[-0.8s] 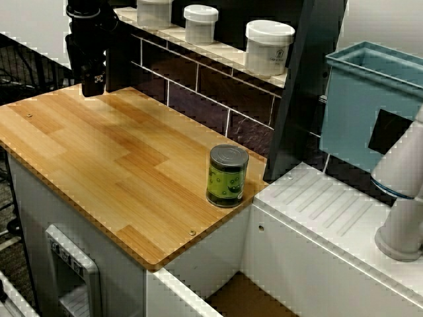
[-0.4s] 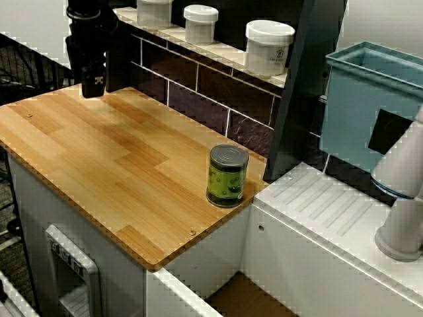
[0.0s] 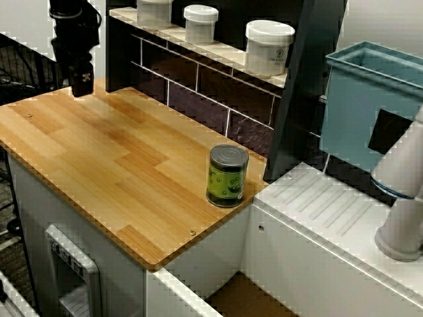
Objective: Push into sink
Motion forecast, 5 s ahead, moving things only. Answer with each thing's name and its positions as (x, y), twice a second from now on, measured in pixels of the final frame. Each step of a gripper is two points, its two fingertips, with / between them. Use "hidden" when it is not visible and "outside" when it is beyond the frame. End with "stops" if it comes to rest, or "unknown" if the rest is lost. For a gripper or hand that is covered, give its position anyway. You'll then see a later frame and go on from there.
green-labeled tin can: (227, 176) (227, 176) (227, 176) (227, 176) (227, 176) (227, 177) (230, 178) (235, 180) (247, 186) (265, 302) (268, 302)
black robot gripper: (83, 94)/(67, 78) (102, 106)/(87, 89) (133, 120)/(116, 102) (147, 132)/(129, 112) (166, 139)/(147, 118) (183, 149)/(165, 126) (192, 166)/(174, 141) (202, 182)/(184, 155) (211, 191)/(194, 162) (205, 190)/(188, 161) (213, 200)/(198, 169)

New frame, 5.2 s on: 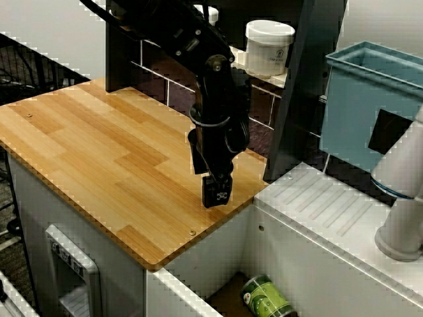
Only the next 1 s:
black robot gripper: (216, 204)/(202, 172) (219, 208)/(205, 175) (223, 213)/(209, 179)

